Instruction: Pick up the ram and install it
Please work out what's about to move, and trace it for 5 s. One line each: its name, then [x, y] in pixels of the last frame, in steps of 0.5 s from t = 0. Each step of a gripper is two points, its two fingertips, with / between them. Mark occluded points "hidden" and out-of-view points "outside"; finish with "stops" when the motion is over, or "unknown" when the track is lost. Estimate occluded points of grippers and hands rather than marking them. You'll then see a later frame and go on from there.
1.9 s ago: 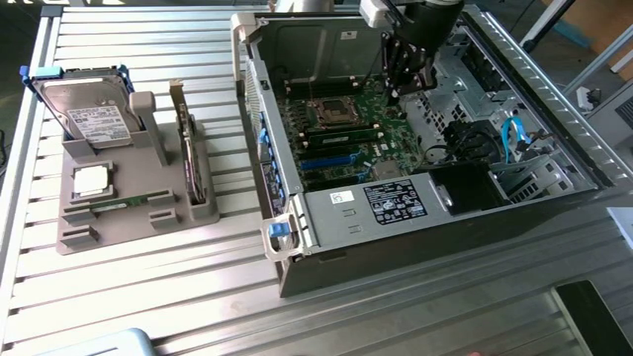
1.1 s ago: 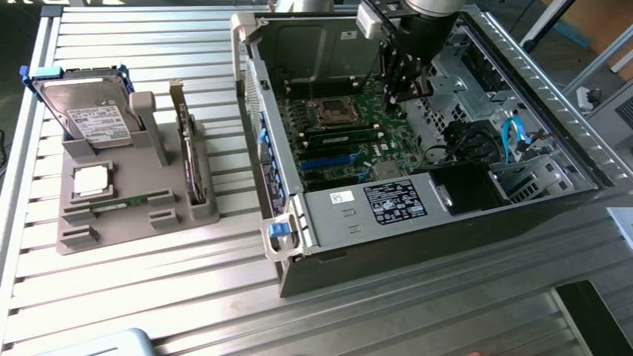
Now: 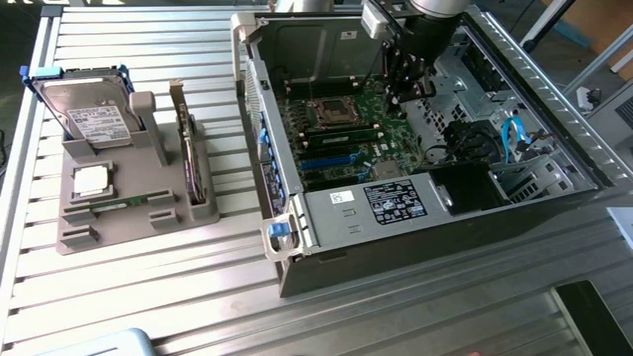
black robot gripper: [391, 112]/[390, 108] [389, 112]/[388, 108] [387, 112]/[386, 108] [385, 114]/[384, 110] [384, 119]/[383, 115] [381, 122]/[380, 118] [380, 125]/[379, 121] stops

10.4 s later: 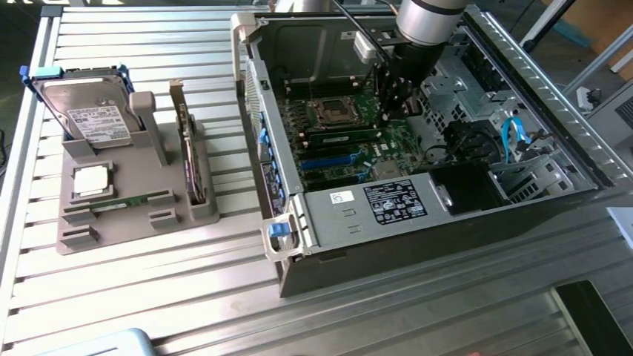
black robot gripper: [381, 126]/[380, 122] [373, 126]/[372, 122] [366, 126]/[365, 122] [358, 126]/[357, 122] [352, 127]/[351, 123] [347, 128]/[346, 124] stops

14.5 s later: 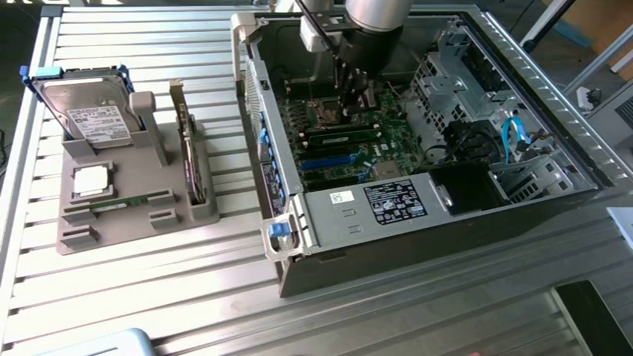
black robot gripper: [342, 120]/[341, 116] [335, 120]/[334, 116] [328, 121]/[327, 117] [321, 122]/[320, 118] [313, 122]/[313, 118] [311, 123]/[311, 119] [311, 123]/[311, 119] [314, 124]/[314, 120] stops

